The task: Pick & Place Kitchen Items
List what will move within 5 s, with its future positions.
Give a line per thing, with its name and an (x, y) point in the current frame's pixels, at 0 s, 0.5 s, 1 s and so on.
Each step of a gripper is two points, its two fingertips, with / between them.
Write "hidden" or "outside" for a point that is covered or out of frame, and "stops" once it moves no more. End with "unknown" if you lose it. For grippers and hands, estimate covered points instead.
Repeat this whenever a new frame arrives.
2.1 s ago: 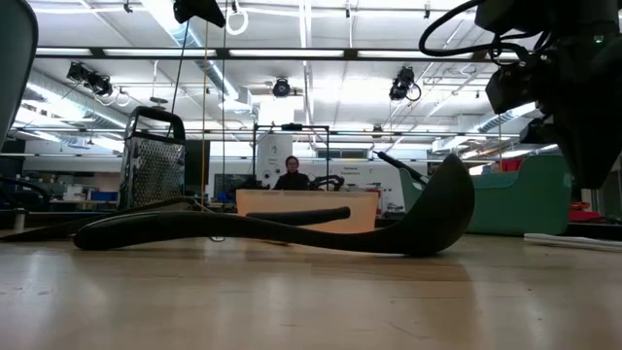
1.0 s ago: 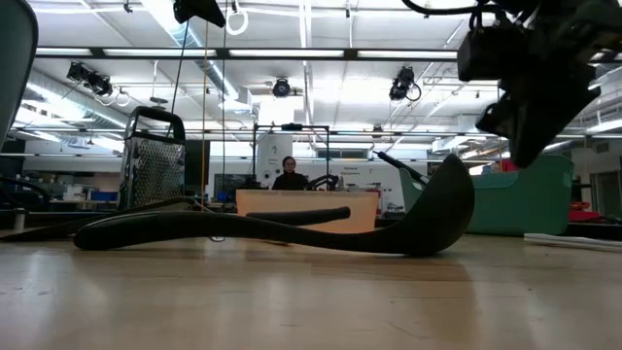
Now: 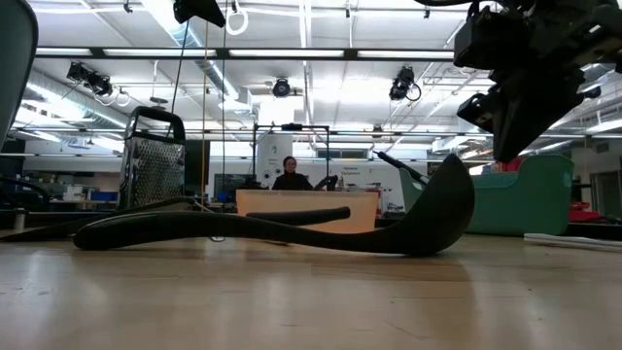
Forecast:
robot's right gripper: (501, 161)/(499, 162) (496, 158)/(494, 158) (483, 155)/(482, 156) (469, 158)/(468, 158) (460, 157)/(459, 157) (479, 154)/(479, 155) (531, 167)/(531, 167) (541, 145)/(541, 146) (563, 152)/(564, 152) (554, 158)/(557, 162) (557, 175)/(564, 182)

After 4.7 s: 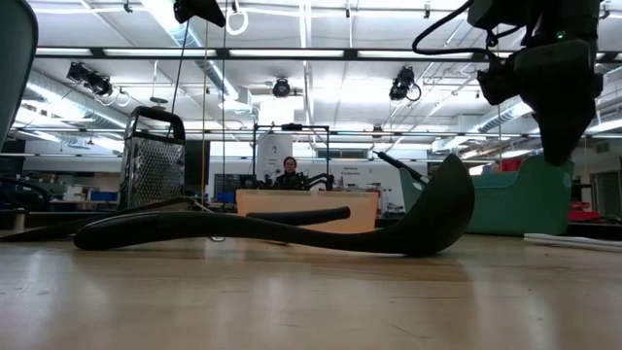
white spatula: (585, 243) (585, 243) (585, 243) (585, 243) (584, 242) (584, 242) (584, 242) (583, 242) (579, 229) (575, 217) (550, 166)
robot's left gripper: (223, 25)/(223, 24) (223, 25)/(223, 24) (223, 25)/(224, 23) (247, 4)/(247, 3) outside stops
robot's right gripper: (551, 162)/(556, 168) (566, 190)/(574, 196) (566, 228)/(576, 228) (560, 249)/(570, 245) (560, 249)/(570, 246) (561, 249)/(566, 247) (563, 248)/(565, 248) (563, 248)/(564, 248) (563, 248)/(564, 248) (543, 221)/(545, 221) (491, 165)/(493, 167)

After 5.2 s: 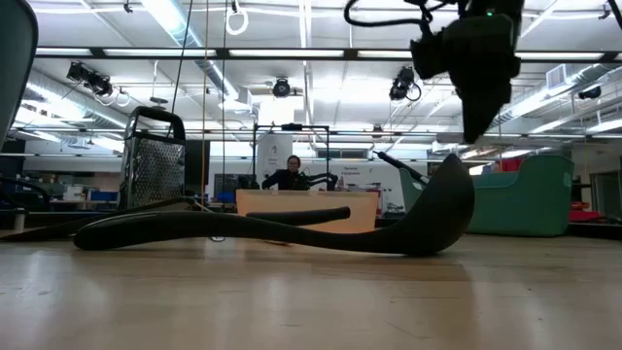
white spatula: (537, 142) (499, 131) (470, 124) (442, 124) (414, 125) (387, 125) (369, 116) (353, 111) (338, 119) (322, 126) (317, 131)
robot's right gripper: (469, 144)/(470, 146) (428, 120)/(428, 122) (402, 106)/(403, 109) (393, 113)/(394, 115) (357, 109)/(359, 111) (338, 106)/(340, 108) (340, 101)/(342, 102) (325, 87)/(327, 88) (314, 80)/(317, 81) (296, 96)/(299, 97) (292, 96)/(294, 97)

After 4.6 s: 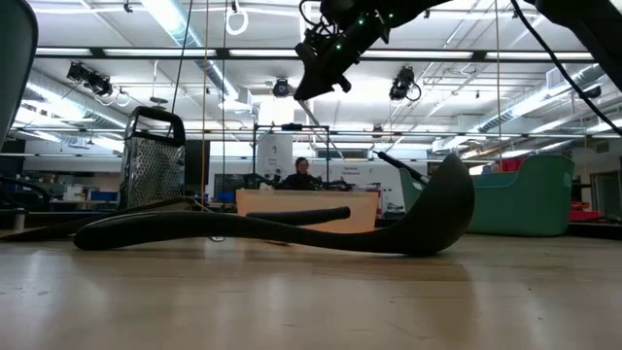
white spatula: (320, 127) (316, 132) (313, 136) (317, 127) (318, 124) (315, 129) (316, 150) (318, 172) (318, 180) (318, 181) hidden
robot's right gripper: (295, 96)/(297, 97) (291, 99)/(293, 100) (292, 114)/(294, 115) (298, 111)/(300, 112) (297, 102)/(300, 104) (295, 109)/(297, 111) (297, 137)/(299, 138) (296, 154)/(298, 154) (296, 164)/(299, 165) stops

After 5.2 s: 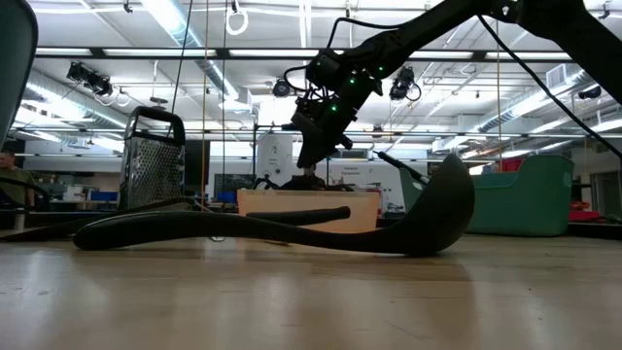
robot's right gripper: (297, 165)/(302, 166) (296, 164)/(303, 165) (296, 138)/(303, 140) (280, 129)/(287, 132) (261, 114)/(266, 117) (251, 105)/(254, 107) (228, 75)/(228, 76) (230, 61)/(231, 61) (267, 39)/(267, 39) (317, 35)/(318, 35) (369, 46)/(369, 46)

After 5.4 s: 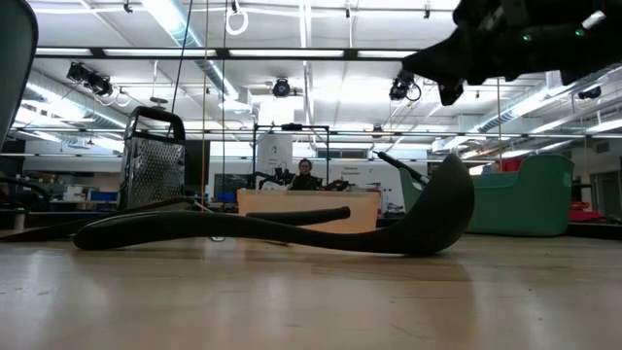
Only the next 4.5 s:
robot's right gripper: (401, 63)/(401, 63) (438, 77)/(437, 78) (458, 85)/(458, 86) (466, 81)/(466, 81) (479, 79)/(478, 79) (490, 88)/(489, 89) (496, 89)/(495, 89) (499, 81)/(498, 82) stops

